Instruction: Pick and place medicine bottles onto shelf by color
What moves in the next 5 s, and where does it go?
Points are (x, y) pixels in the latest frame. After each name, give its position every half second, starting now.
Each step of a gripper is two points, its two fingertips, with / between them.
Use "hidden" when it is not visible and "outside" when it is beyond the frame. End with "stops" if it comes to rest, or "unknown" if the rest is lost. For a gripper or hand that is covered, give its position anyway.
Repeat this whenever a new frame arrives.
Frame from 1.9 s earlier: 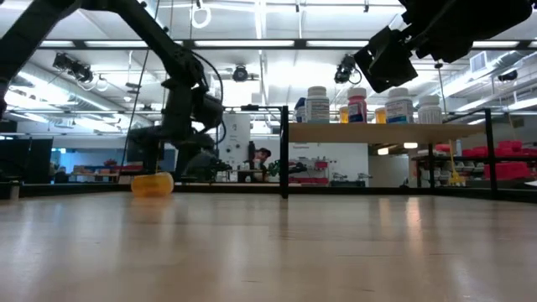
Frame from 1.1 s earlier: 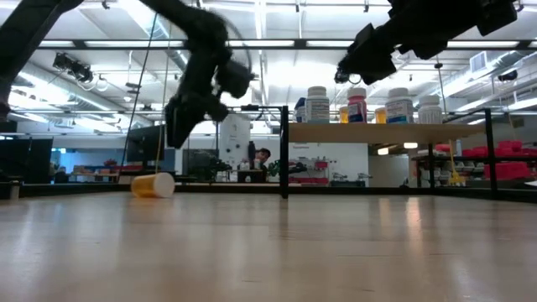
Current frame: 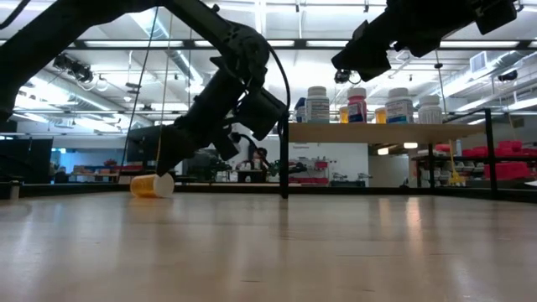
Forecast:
robot's left gripper: (169, 165)/(158, 173) (164, 167)/(149, 175) (170, 175)/(155, 185) (160, 183)/(143, 192) (169, 183)/(151, 191) (167, 180)/(150, 187) (163, 176)/(147, 183) (209, 161)/(204, 165) (168, 175)/(149, 184) stops

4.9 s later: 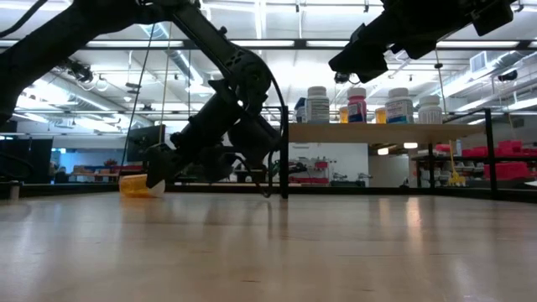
amber pill bottle with white cap: (143, 185) (143, 185) (142, 185) (142, 185) (141, 185) (161, 173) (195, 159) (230, 147) (308, 131) (369, 138) (389, 166)
robot's left gripper: (167, 172)/(147, 184) (168, 180)/(150, 190) (162, 176)/(145, 184) (160, 178)/(146, 186) (158, 179)/(147, 185) (165, 168)/(157, 175) (211, 138)/(216, 142) (230, 131)/(238, 134) (299, 109)/(314, 104) (361, 129)/(383, 122) (375, 158)/(399, 153)
robot's right gripper: (361, 34)/(333, 61) (361, 34)/(332, 61) (361, 34)/(332, 61) (361, 34)/(332, 61) (361, 34)/(332, 61) (361, 34)/(332, 61) (362, 36)/(333, 62) (368, 46)/(338, 71) (473, 101)/(440, 125) outside/(502, 100) outside/(511, 102)

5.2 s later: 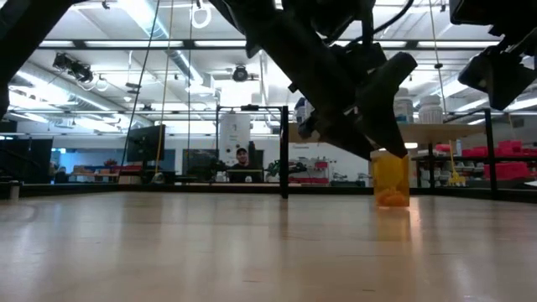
robot's left gripper: (377, 159)/(402, 154) (369, 163)/(404, 155) (371, 127)/(413, 109) (361, 131)/(397, 118) (332, 91)/(350, 60) (320, 94)/(332, 61) (322, 91)/(333, 56) (322, 95)/(332, 59) (321, 95)/(332, 59) (320, 99)/(331, 65) (320, 100)/(331, 66)
robot's right gripper: outside/(506, 104) outside/(492, 104) outside/(492, 104) (525, 78)/(484, 106) (461, 91)/(443, 109) (414, 84)/(399, 96) (425, 108)/(405, 120) (415, 117)/(396, 127) (394, 127)/(383, 135) (398, 142)/(385, 148) (395, 144)/(383, 150)

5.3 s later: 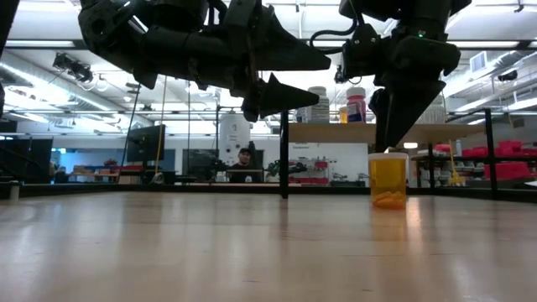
amber pill bottle with white cap: (388, 181) (388, 181) (388, 181) (388, 181) (388, 181) (388, 181) (390, 181) (410, 148) (430, 115) (446, 96) (442, 102)
robot's right gripper: (391, 143)/(381, 149) (391, 142)/(381, 149) (401, 153)/(389, 158) (394, 160)/(384, 164) (393, 160)/(384, 163) (384, 159)/(380, 163) (388, 160)/(383, 163) (405, 99)/(401, 106) (419, 74)/(425, 81) (439, 82)/(452, 83) (434, 87)/(452, 89)

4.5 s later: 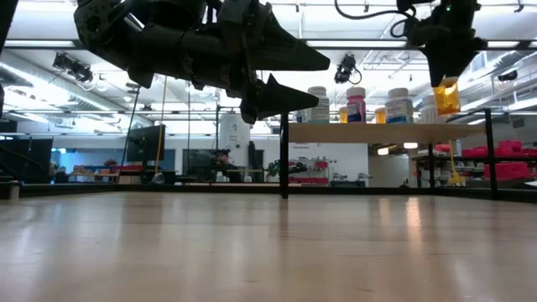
amber pill bottle with white cap: (446, 96) (442, 102) (451, 110) stops
robot's left gripper: (320, 103)/(330, 66) (320, 102)/(330, 65) (321, 99)/(331, 60) (321, 99)/(331, 60) (321, 99)/(331, 59) (319, 101)/(331, 62) (284, 45)/(294, 2) (197, 51)/(196, 43) (173, 54)/(172, 53) stops
robot's right gripper: (439, 82)/(452, 83) (434, 87)/(452, 89) (441, 95)/(459, 95) (439, 100)/(457, 101) (440, 100)/(462, 101) (438, 58)/(459, 63) (456, 37)/(465, 56) (461, 52)/(461, 70) (423, 44)/(421, 54) (406, 67)/(405, 70) (410, 84)/(409, 86)

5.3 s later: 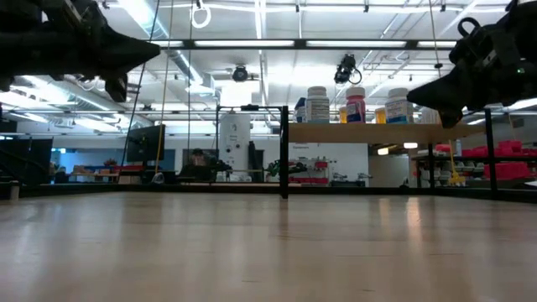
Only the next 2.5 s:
robot's left gripper: (162, 53)/(162, 52) (126, 57)/(126, 56) (128, 71)/(125, 67) stops
robot's right gripper: (411, 92)/(410, 95) (411, 97)/(410, 100) (413, 19)/(412, 23) outside outside outside

